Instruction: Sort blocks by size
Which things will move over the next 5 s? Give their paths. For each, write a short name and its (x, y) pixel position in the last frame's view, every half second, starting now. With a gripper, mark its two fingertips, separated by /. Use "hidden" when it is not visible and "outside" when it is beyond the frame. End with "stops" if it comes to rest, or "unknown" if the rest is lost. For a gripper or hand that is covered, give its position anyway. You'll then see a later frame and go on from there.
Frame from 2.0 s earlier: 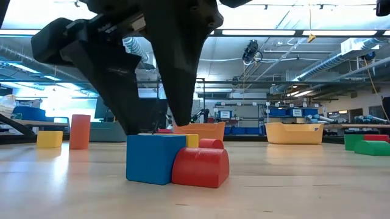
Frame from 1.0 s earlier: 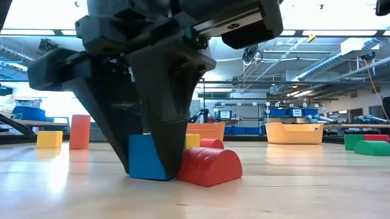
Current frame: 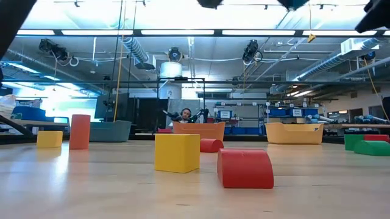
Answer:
blue cube: (294, 1) (320, 5) (350, 3) (350, 1) (348, 3) (349, 3) (351, 2) (352, 3) (339, 22) (323, 45) (308, 71)
robot's left gripper: (291, 4)/outside (321, 13)/outside (362, 3)/outside outside (362, 3)/outside (360, 13)/outside (366, 1)/outside (363, 10)/outside (348, 32)/outside (315, 47)/(320, 22) (259, 75)/(261, 60)
robot's right gripper: (379, 13)/(359, 32) outside/(388, 41) outside/(384, 18) (363, 13)/(349, 27) (355, 10)/(343, 24) (351, 10)/(343, 19) (350, 12)/(343, 22) (353, 13)/(345, 21) (350, 25)/(343, 30) (324, 48)/(326, 50) (295, 74)/(303, 76)

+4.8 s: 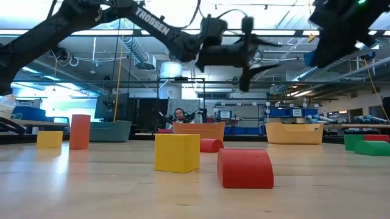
blue cube: (313, 58) (300, 89) (289, 114) hidden hidden hidden hidden hidden hidden hidden hidden
robot's left gripper: (280, 64)/(282, 46) (232, 86)/(235, 76) (207, 82)/(211, 76) (193, 89)/(198, 83) (174, 63)/(181, 56) (166, 40)/(172, 28) (168, 28)/(172, 13) (167, 29)/(172, 13) (163, 46)/(169, 32) (124, 90)/(126, 85) (94, 117)/(90, 117)
robot's right gripper: (312, 67)/(319, 68) (281, 87)/(290, 89) (281, 124)/(291, 125) (277, 120)/(290, 122) (286, 98)/(297, 101) (314, 91)/(322, 95) (346, 87)/(350, 90) (367, 95)/(369, 96) (367, 106)/(370, 108) (366, 105)/(368, 108) (362, 105)/(365, 107)

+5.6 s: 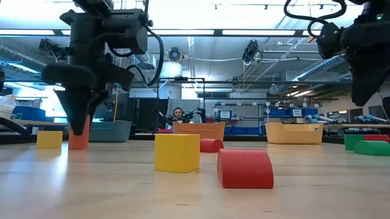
orange cylinder block: (79, 132) (122, 105) (165, 78) (189, 93) (206, 119) (212, 125) (210, 127) (207, 128) stops
robot's left gripper: (83, 133)/(76, 135) (87, 136)/(83, 136) (167, 81)/(167, 80) (197, 98)/(201, 93) (206, 120)/(211, 114) (203, 115)/(208, 110) (188, 75)/(194, 71) (157, 63)/(165, 58) (152, 43)/(159, 35) (172, 32)/(176, 26) (177, 54)/(181, 42)
robot's right gripper: (358, 104)/(360, 107) (357, 103)/(360, 106) (348, 102)/(352, 105) (320, 97)/(328, 102) (317, 97)/(328, 103) (316, 96)/(327, 103) (315, 96)/(325, 102) (319, 93)/(326, 100) (321, 91)/(326, 98) stops

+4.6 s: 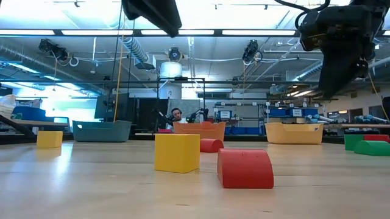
red half-cylinder block: (245, 168) (245, 168) (245, 168) (245, 168) (245, 168) (247, 169) (256, 161) (254, 119) (252, 77) (206, 78) (147, 103)
robot's left gripper: (175, 36)/(177, 29) (184, 56)/(188, 41) (209, 89)/(194, 77) (223, 117)/(211, 112) (259, 129)/(220, 148) (260, 145)/(202, 172) (266, 169)/(212, 193) (266, 165)/(245, 174) (282, 59)/(284, 51) (216, 91)/(220, 88) (134, 101)/(136, 100)
robot's right gripper: (322, 91)/(326, 98) (322, 90)/(326, 98) (321, 90)/(325, 97) (327, 88)/(329, 97) (325, 88)/(328, 96) (327, 85)/(330, 94) (327, 85)/(330, 94) (326, 85)/(330, 94) (328, 84)/(331, 93) (316, 83)/(322, 92) (294, 89)/(303, 95)

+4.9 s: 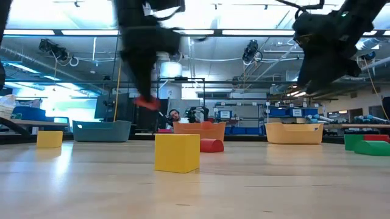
green cube: (354, 142) (354, 142) (354, 142) (354, 142) (354, 142) (354, 142) (354, 142) (340, 132) (304, 106) (291, 111) (292, 126)
robot's left gripper: (147, 102)/(149, 102) (102, 105)/(107, 106) (100, 116)/(109, 117) (109, 107)/(118, 109) (144, 71)/(150, 69) (155, 60)/(161, 56) (162, 52)/(168, 47) (163, 50)/(169, 45) (167, 43)/(173, 37) (169, 39)/(174, 34) (165, 44)/(172, 38)
robot's right gripper: (299, 88)/(307, 94) (270, 82)/(281, 90) (268, 82)/(279, 90) (269, 83)/(279, 90) (287, 95)/(298, 100) (333, 110)/(345, 111) (353, 133)/(356, 130) (356, 147)/(358, 145) (289, 90)/(295, 92) (289, 116)/(295, 115) (286, 118)/(295, 117)

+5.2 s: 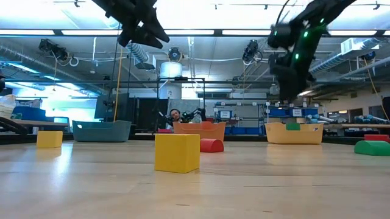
red cube: hidden hidden hidden hidden hidden (212, 114) (261, 107) (299, 103) hidden hidden hidden
robot's left gripper: (163, 47)/(169, 41) (163, 46)/(167, 39) (143, 43)/(142, 35) (118, 50)/(114, 37) (123, 49)/(121, 37) (129, 44)/(129, 33) (134, 35)/(134, 24) (139, 24)/(139, 11) (140, 20)/(140, 7) (141, 25)/(144, 12) (119, 79)/(126, 71)
robot's right gripper: (281, 103)/(288, 103) (250, 65)/(254, 71) (203, 81)/(212, 89) (162, 119)/(174, 122) (179, 146)/(185, 144) (198, 128)/(200, 129) (265, 84)/(268, 86) (302, 119)/(308, 118) (295, 116)/(304, 116) (285, 103)/(288, 104) (286, 93)/(287, 93)

